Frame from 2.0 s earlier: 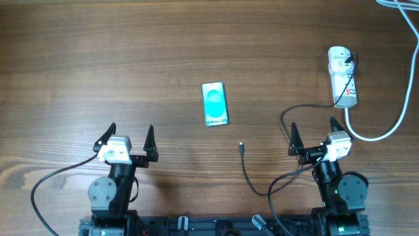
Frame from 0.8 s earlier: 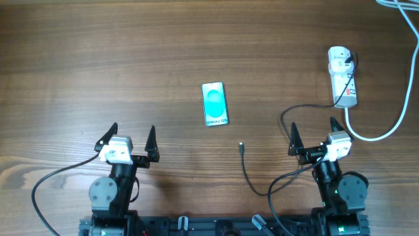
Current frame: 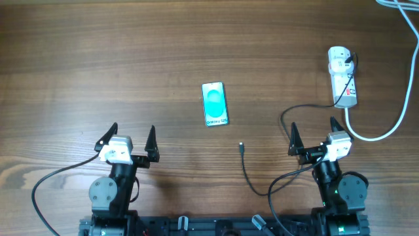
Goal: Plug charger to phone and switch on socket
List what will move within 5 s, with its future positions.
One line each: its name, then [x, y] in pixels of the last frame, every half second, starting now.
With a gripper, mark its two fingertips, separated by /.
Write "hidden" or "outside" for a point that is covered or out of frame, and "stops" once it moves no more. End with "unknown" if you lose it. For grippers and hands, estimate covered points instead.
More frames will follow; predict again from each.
robot's left gripper: [118, 124]/[152, 127] [118, 124]/[152, 127] [118, 124]/[152, 127] [118, 124]/[152, 127] [118, 124]/[152, 127] [118, 124]/[153, 127] [126, 113]/[162, 129] [127, 94]/[162, 100] [158, 97]/[185, 97] [150, 113]/[182, 109] [154, 121]/[185, 116]

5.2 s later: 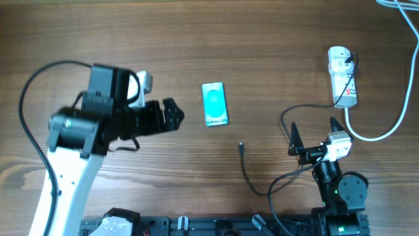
robot's left gripper: [150, 123]/[183, 116] [166, 111]/[202, 109] [172, 112]/[208, 110] [173, 113]/[209, 110] [188, 119]/[224, 119] [191, 117]/[226, 116] [196, 117]/[230, 113] [199, 120]/[232, 113] [197, 125]/[228, 119] [195, 104]/[228, 95] [199, 106]/[230, 99]

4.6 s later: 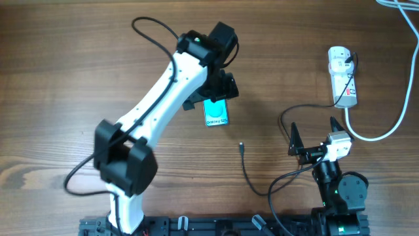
robot's left gripper: [195, 106]/[227, 98] [200, 106]/[230, 98] [200, 111]/[230, 104] [202, 106]/[231, 99] [203, 106]/[232, 99] [205, 105]/[234, 99] stops

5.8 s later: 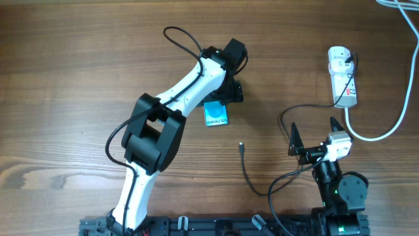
blue-screen Galaxy phone: [215, 104] [215, 104] [215, 104] [215, 104] [215, 104] [215, 104] [215, 104] [216, 103] [227, 96] [240, 92] [244, 88]
robot's left gripper: [204, 103]/[233, 100] [199, 108]/[228, 105] [201, 107]/[229, 104] [202, 107]/[228, 105] [204, 107]/[226, 105] [205, 107]/[226, 105] [206, 107]/[224, 106] [205, 108]/[225, 106] [218, 98]/[238, 93] [234, 100]/[251, 89] [238, 96]/[251, 81]

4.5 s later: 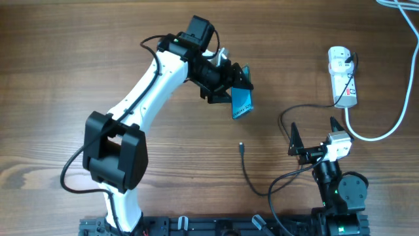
blue-screen Galaxy phone: [240, 92] [244, 88] [248, 86] [250, 85] [250, 83] [249, 81] [244, 76] [226, 65] [208, 53] [205, 52] [202, 50]
robot's left gripper: [234, 100]/[251, 89] [238, 96]/[251, 81] [244, 95]/[255, 77] [245, 94]/[256, 76] [247, 92]/[257, 74] [244, 90]/[253, 71] [240, 84]/[248, 64] [214, 68]/[218, 46] [207, 63]/[208, 40] [202, 61]/[202, 38] [202, 61]/[202, 38]

